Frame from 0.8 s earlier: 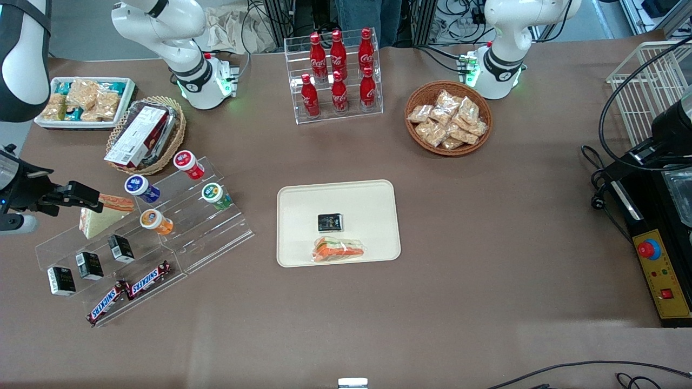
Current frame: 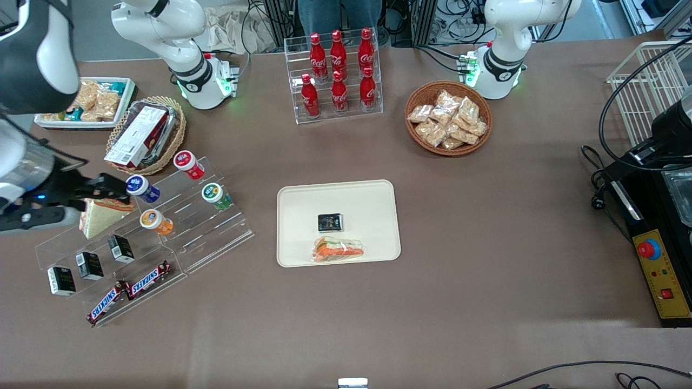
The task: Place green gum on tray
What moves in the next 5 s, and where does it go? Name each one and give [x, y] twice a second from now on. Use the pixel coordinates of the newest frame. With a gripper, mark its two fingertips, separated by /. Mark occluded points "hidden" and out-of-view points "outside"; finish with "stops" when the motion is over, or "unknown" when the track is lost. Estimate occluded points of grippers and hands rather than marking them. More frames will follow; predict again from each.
green gum bottle: [216, 196] [216, 196] [216, 196] [216, 196] [216, 196] [216, 196] [216, 196] [216, 196] [225, 192] [244, 192] [269, 195]
gripper: [87, 208]/[128, 201] [133, 191]/[172, 181] [161, 181]/[198, 173] [175, 184]/[209, 177] [186, 191]/[218, 183] [195, 197]/[225, 190] [199, 197]/[227, 190] [206, 197]/[224, 192] [207, 192]/[226, 188] [236, 181]/[255, 178] [267, 183]/[285, 182]

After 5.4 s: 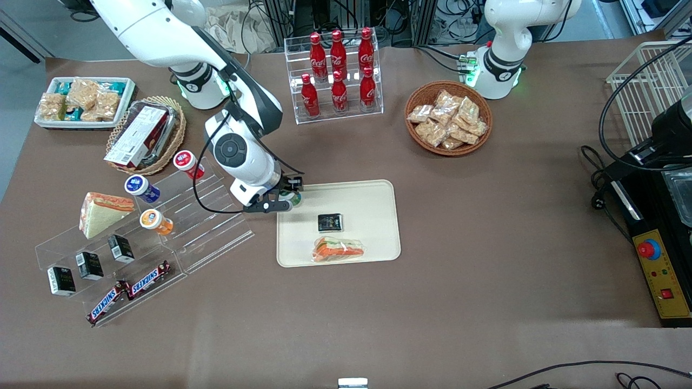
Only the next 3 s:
gripper: [280, 192]/[297, 191] [280, 202]/[297, 201] [280, 204]/[297, 203] [275, 205]/[301, 203] [261, 205]/[292, 202] [204, 194]/[241, 189] [99, 206]/[139, 203]

